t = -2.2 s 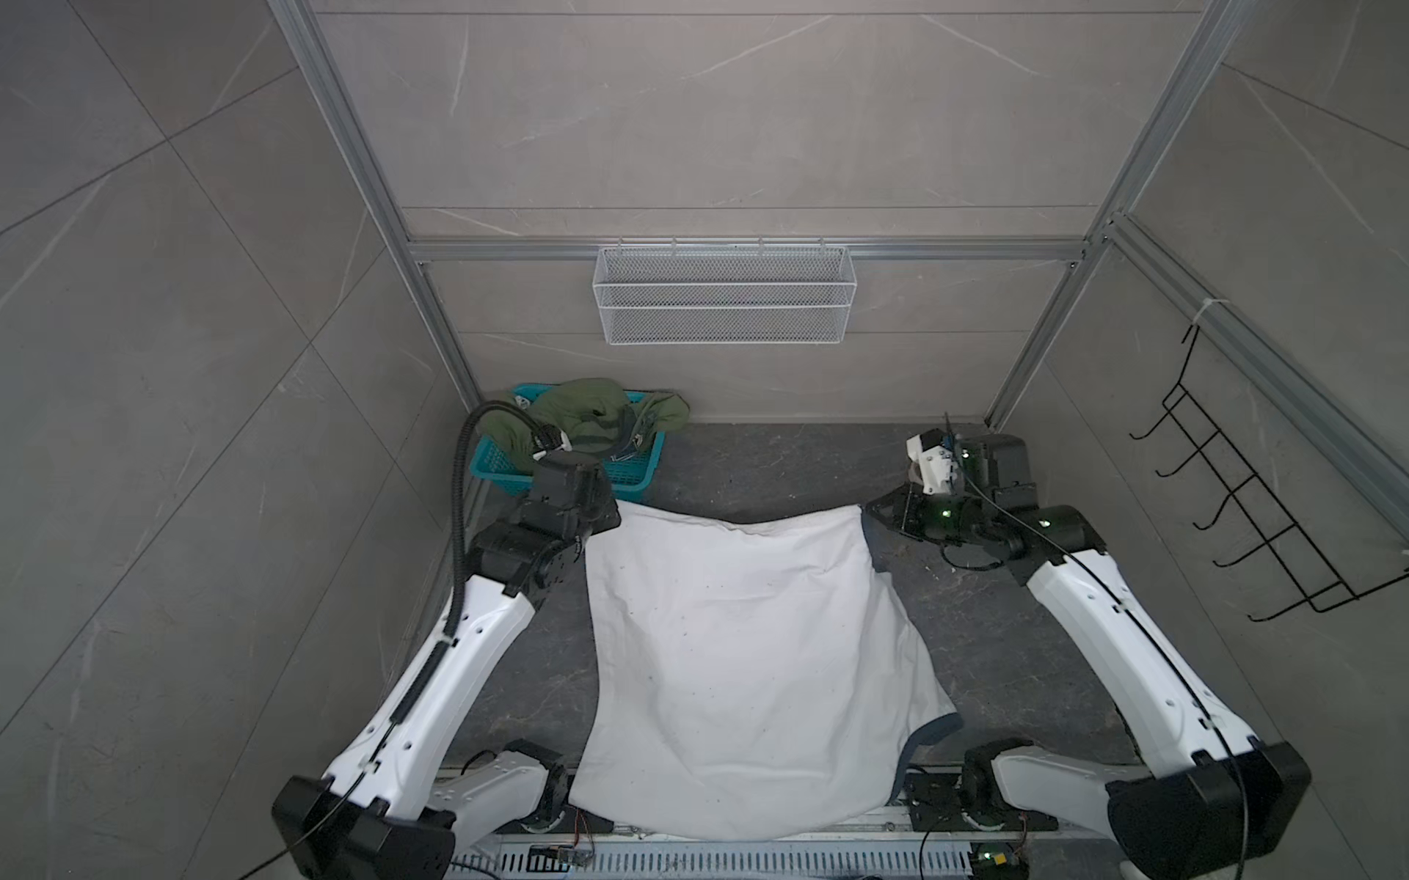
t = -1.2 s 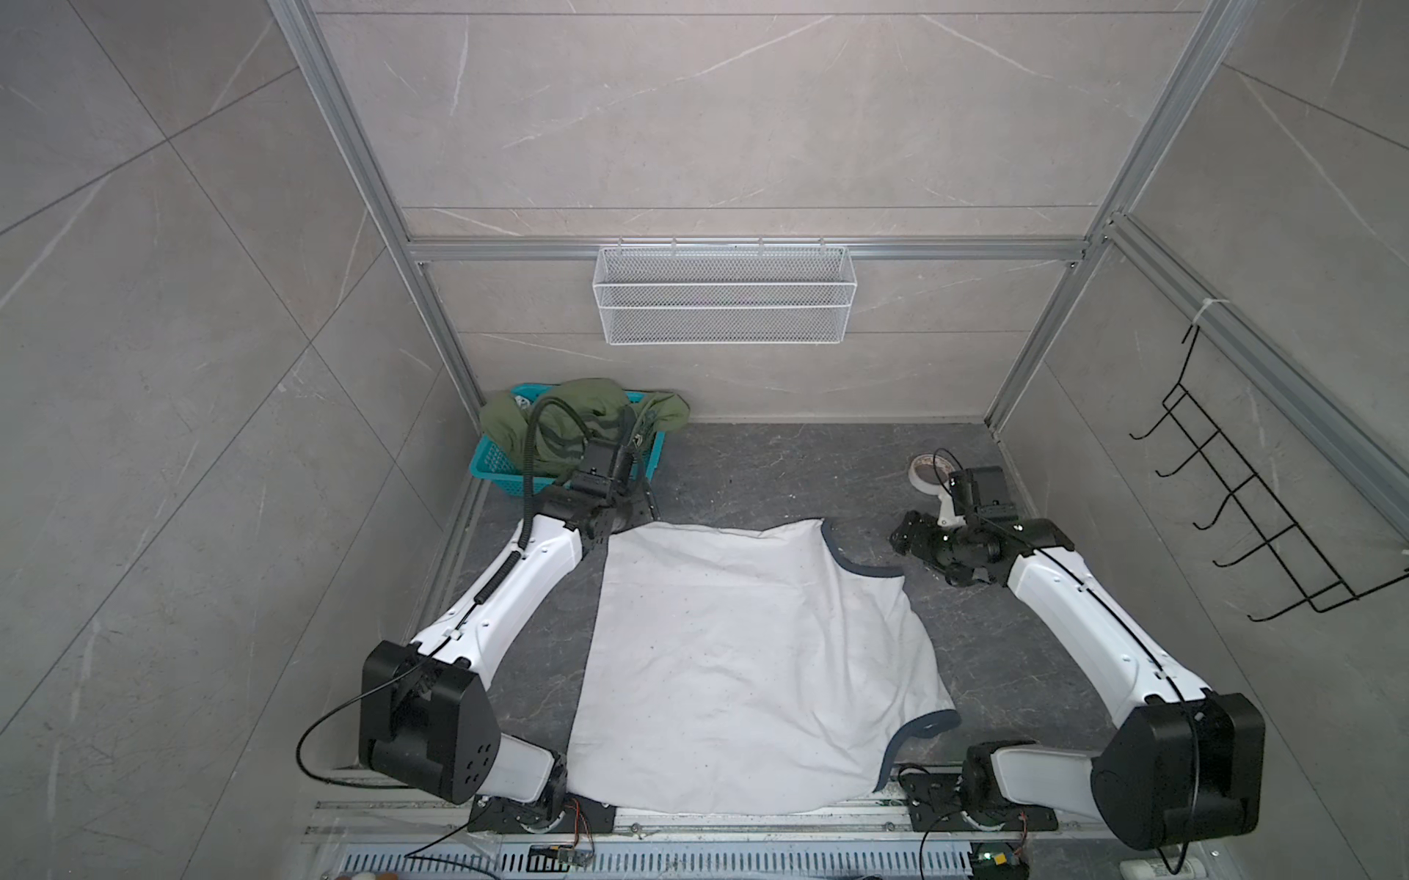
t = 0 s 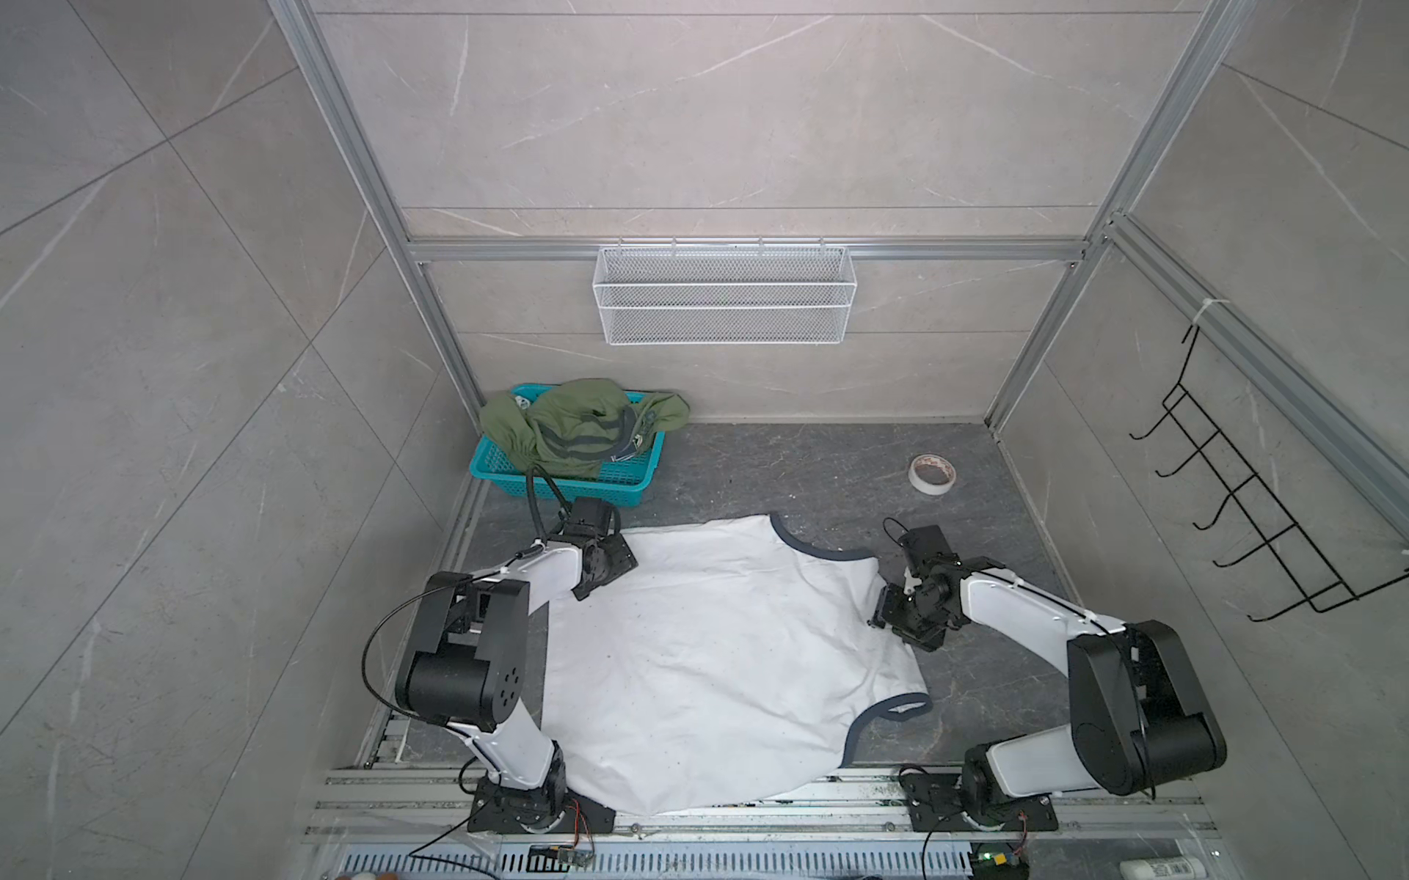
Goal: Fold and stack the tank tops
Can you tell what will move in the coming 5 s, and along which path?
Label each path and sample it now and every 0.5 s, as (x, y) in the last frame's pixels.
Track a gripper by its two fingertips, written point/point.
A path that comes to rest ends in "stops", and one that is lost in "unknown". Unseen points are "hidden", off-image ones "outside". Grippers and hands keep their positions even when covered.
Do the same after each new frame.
white tank top with dark trim: (713, 664) (709, 664) (709, 664) (709, 664) (713, 655) (715, 653) (715, 653) (715, 653) (715, 651) (742, 651) (744, 651)
robot's left gripper: (592, 577)/(624, 556) (580, 583)/(613, 561) (579, 583)/(613, 561) (579, 583)/(613, 561) (578, 584)/(612, 563) (581, 582)/(615, 562) (589, 582)/(623, 562) (592, 583)/(626, 563) (594, 580)/(629, 561) (623, 564)/(659, 549) (616, 569)/(659, 555)
robot's right gripper: (872, 623)/(902, 638) (880, 623)/(916, 641) (902, 663)/(938, 687) (896, 683)/(920, 703) (941, 644)/(950, 651) (928, 637)/(971, 662) (872, 565)/(904, 578) (840, 546)/(865, 553) (867, 541)/(870, 542) (914, 542)/(949, 550) (878, 578)/(915, 589)

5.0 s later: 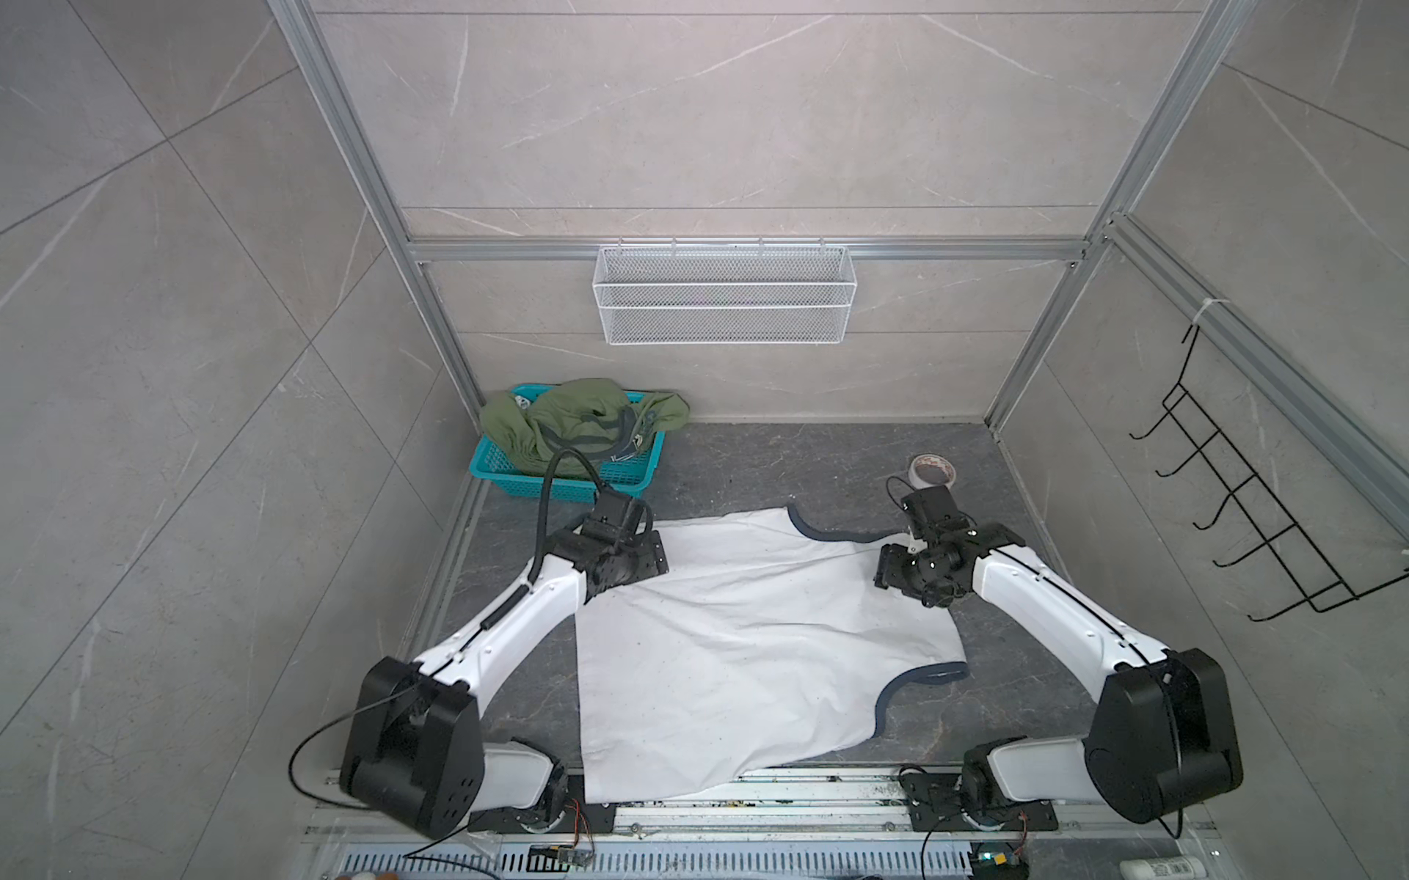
white tank top with dark trim: (744, 651) (744, 651) (762, 627) (764, 623) (764, 623) (764, 626) (766, 638) stops
robot's left gripper: (616, 570)/(659, 555) (612, 626)/(653, 611) (646, 571)/(686, 563) (654, 584)/(699, 578) (649, 537)/(692, 527) (651, 604)/(693, 596) (641, 665)/(686, 654) (643, 585)/(685, 570) (597, 533)/(621, 512) (602, 524)/(618, 509) (608, 513)/(617, 504)
robot's right gripper: (878, 578)/(915, 590) (869, 620)/(903, 638) (933, 629)/(962, 660) (928, 610)/(961, 637) (851, 537)/(879, 552) (813, 528)/(838, 538) (816, 545)/(842, 554) (814, 520)/(841, 529) (798, 500)/(822, 509) stops

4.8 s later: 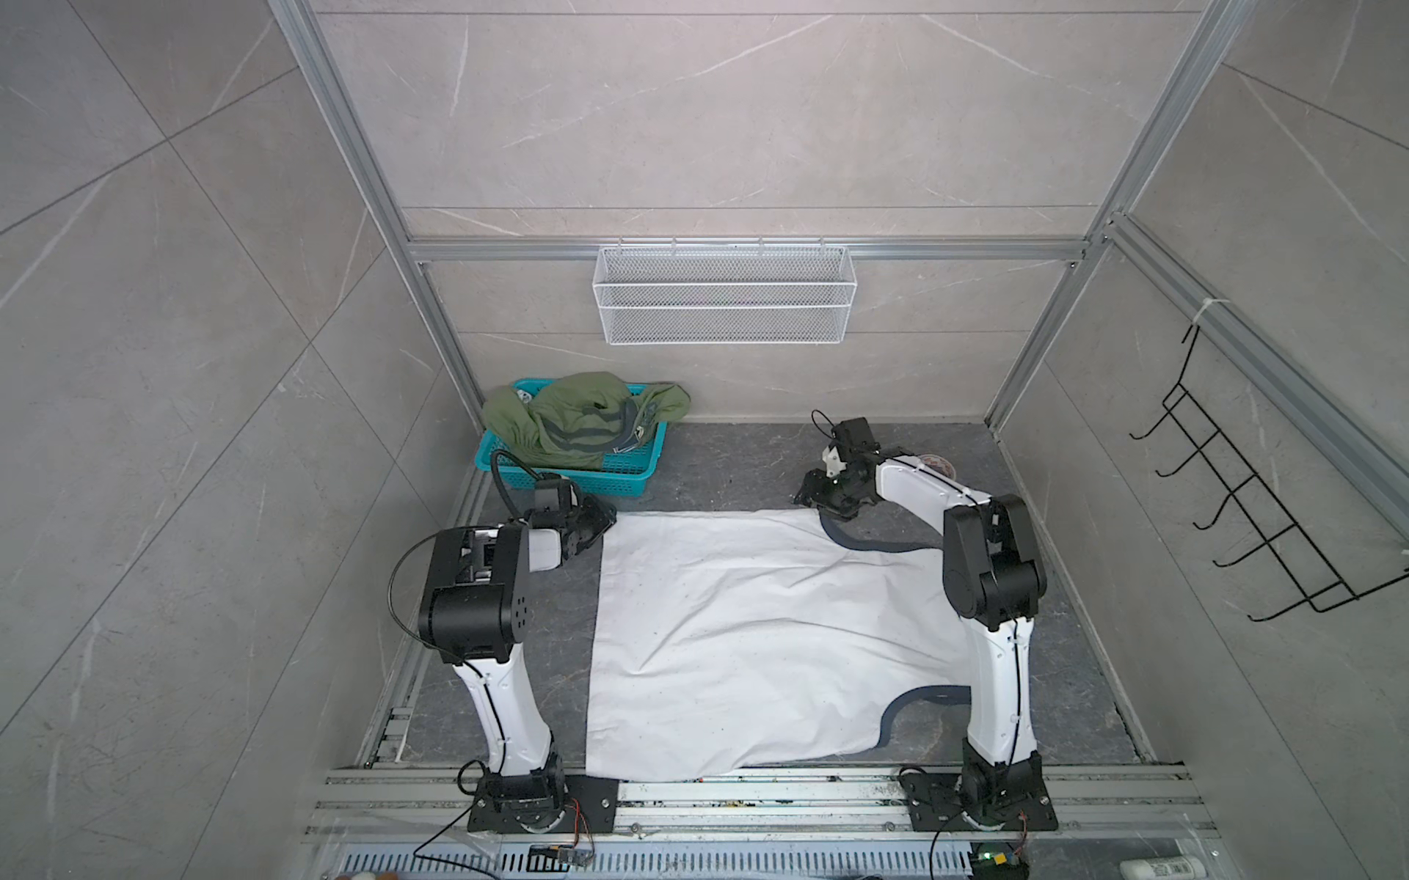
robot's left gripper: (605, 516)/(617, 504) (614, 512)/(621, 507) (624, 514)/(625, 514) (620, 511)/(621, 511) (619, 508)/(620, 508) (612, 476)/(613, 476) (609, 483)/(609, 483) (603, 535)/(603, 534) (598, 613)/(598, 612) (561, 599)/(578, 582) (661, 591)/(681, 582)
robot's right gripper: (795, 502)/(818, 511) (794, 505)/(817, 514) (808, 509)/(833, 518) (819, 506)/(836, 513) (828, 510)/(829, 510) (830, 480)/(830, 480) (829, 507)/(830, 507) (845, 541)/(845, 541) (860, 612)/(861, 613) (885, 566)/(914, 580) (928, 539)/(953, 557)

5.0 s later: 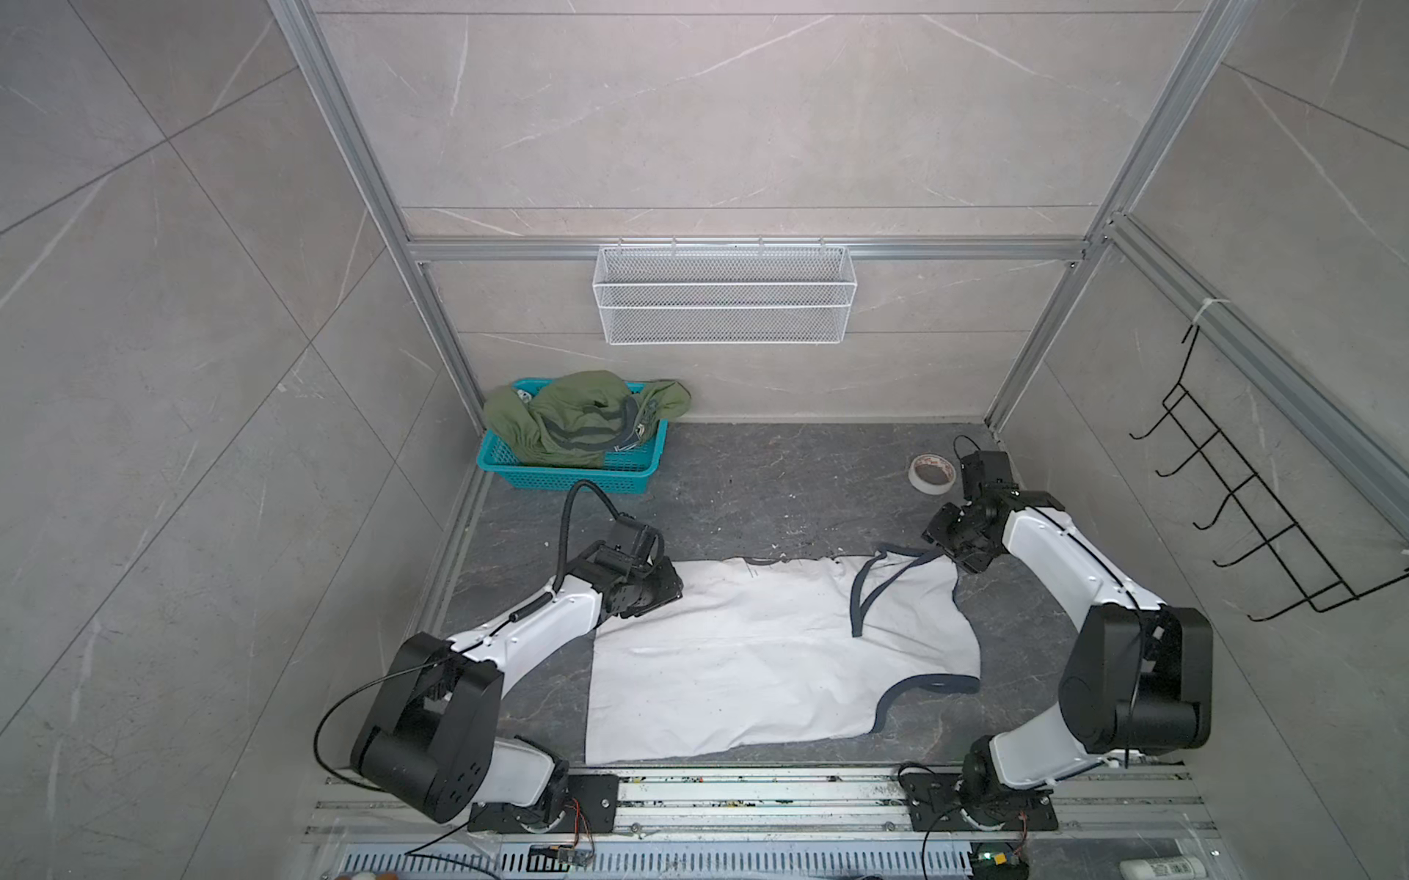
robot's left gripper: (661, 591)/(681, 582) (641, 602)/(660, 591) (624, 604)/(641, 590) (624, 603)/(640, 590) (621, 603)/(638, 589) (611, 601)/(627, 586) (610, 601)/(627, 586) (605, 602)/(622, 584) (604, 603)/(622, 584) (601, 608)/(623, 588) (610, 606)/(638, 589)
robot's right gripper: (928, 539)/(953, 557) (930, 560)/(952, 575) (960, 610)/(983, 629) (940, 566)/(976, 582) (957, 584)/(987, 596) (970, 606)/(999, 625) (942, 588)/(975, 604) (970, 603)/(996, 623) (974, 596)/(986, 623) (968, 570)/(991, 614) (981, 562)/(1011, 612)

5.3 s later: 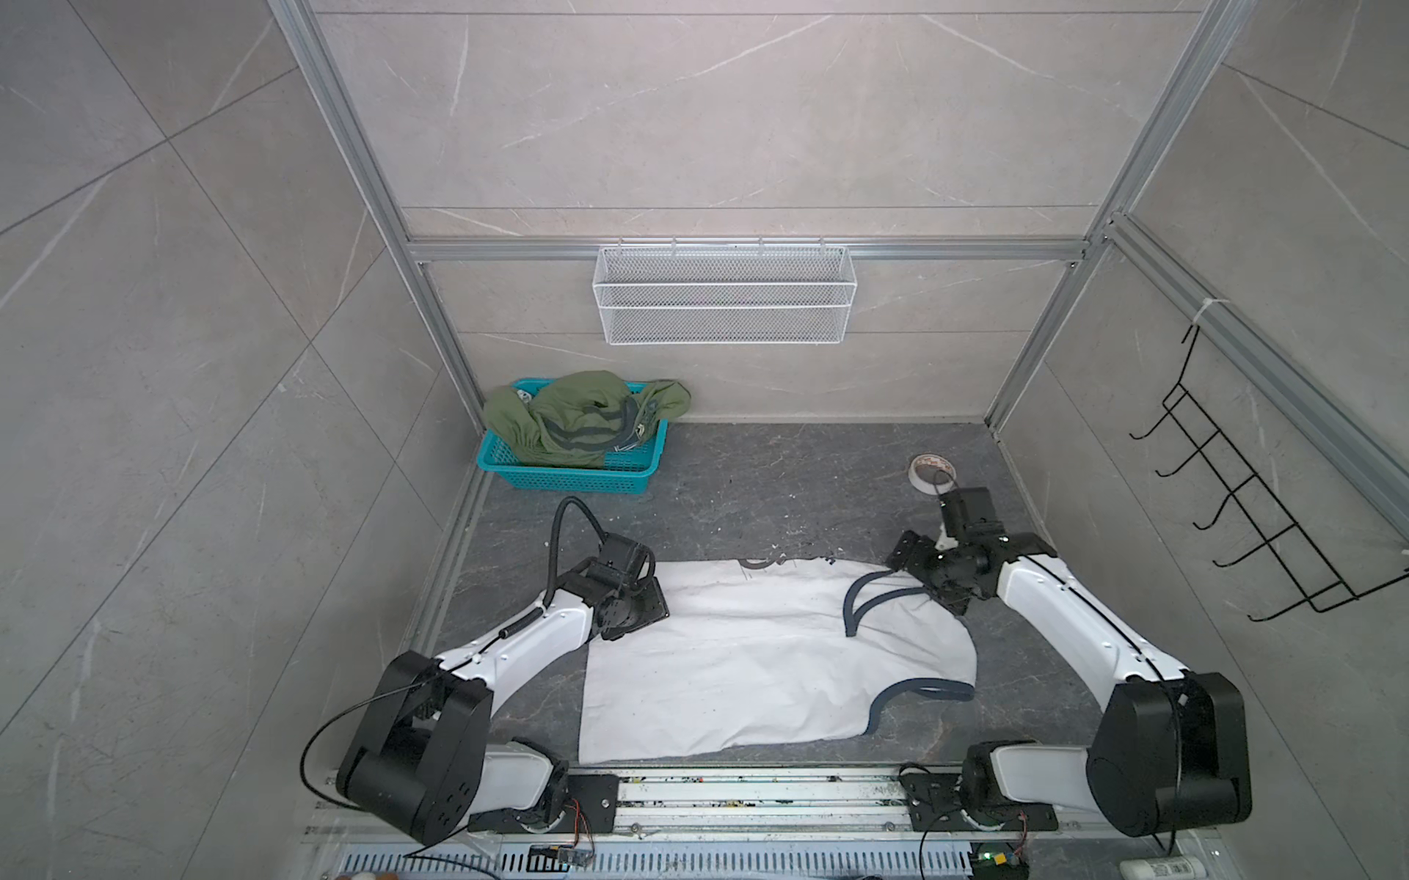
white tank top with dark trim: (764, 653) (764, 647) (771, 601) (771, 601) (771, 601) (771, 601) (771, 601) (775, 598) (782, 581) (784, 573) (784, 570)
robot's left gripper: (634, 616)/(663, 603) (641, 607)/(669, 594) (645, 569)/(671, 555) (596, 623)/(623, 607) (578, 691)/(605, 672) (590, 705)/(611, 690) (605, 696)/(618, 686) (610, 674)/(610, 674) (613, 595)/(614, 595) (611, 558)/(611, 558) (590, 558)/(615, 542)
robot's right gripper: (888, 563)/(930, 593) (844, 593)/(886, 613) (845, 546)/(887, 565) (860, 605)/(905, 623) (846, 665)/(887, 685) (843, 664)/(877, 682) (846, 662)/(863, 671) (863, 662)/(870, 664) (851, 597)/(859, 599) (837, 551)/(847, 552) (827, 542)/(859, 547)

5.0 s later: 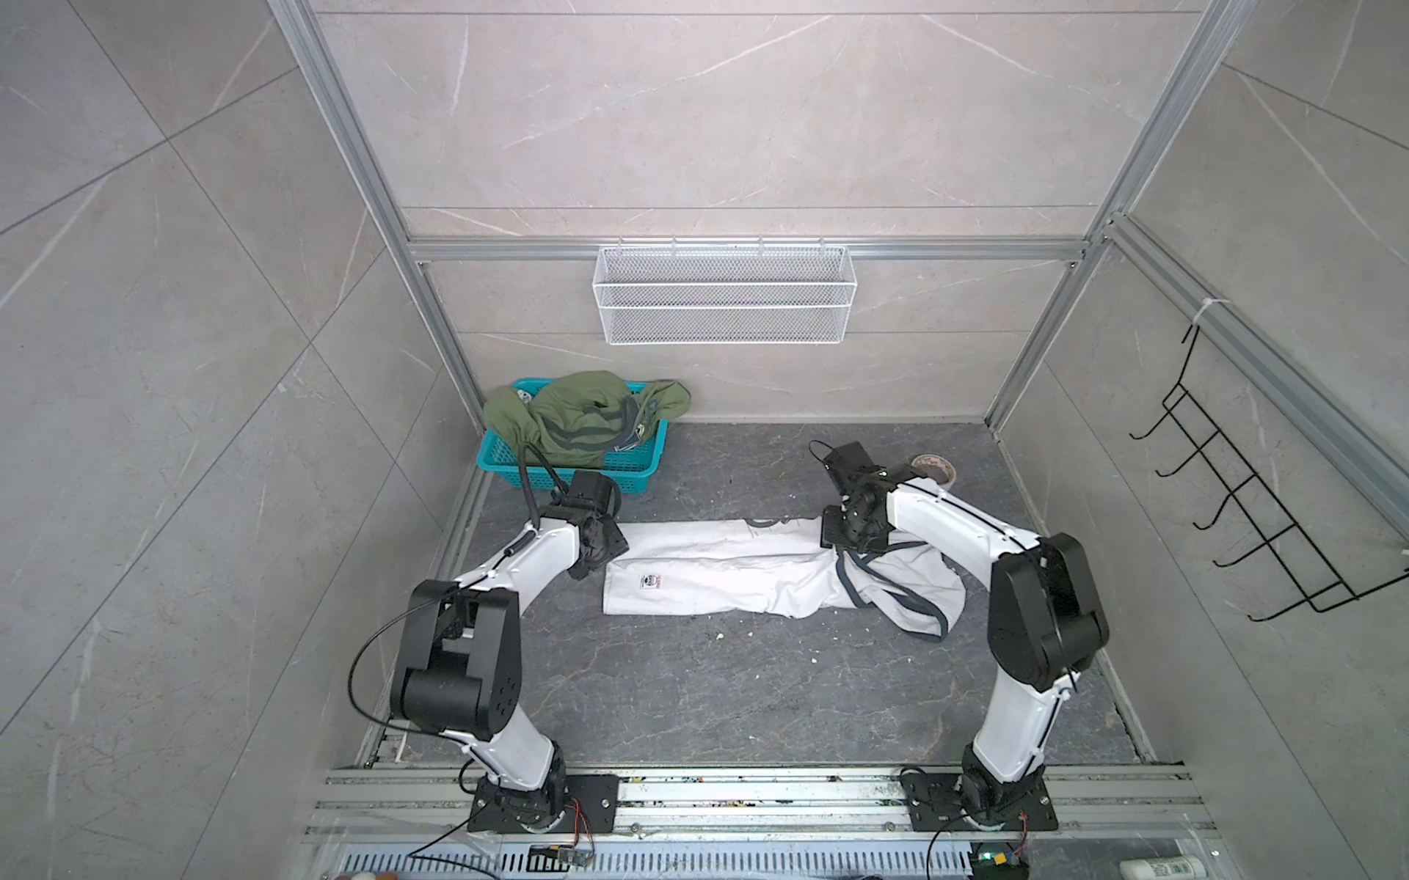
robot's left gripper: (590, 558)/(615, 542) (627, 563)/(647, 555) (631, 559)/(649, 552) (619, 541)/(642, 532) (662, 557)/(686, 550) (648, 557)/(671, 548) (622, 563)/(644, 552) (615, 567)/(638, 555) (642, 546)/(670, 540) (813, 520)/(841, 528) (836, 529)/(857, 537)
robot's right gripper: (827, 542)/(859, 547) (822, 566)/(848, 570) (821, 547)/(845, 549) (864, 544)/(904, 552) (919, 621)/(961, 638) (947, 630)/(976, 647) (973, 610)/(1000, 625) (966, 565)/(994, 576) (963, 553)/(998, 567) (956, 555)/(990, 570) (954, 566)/(988, 584)

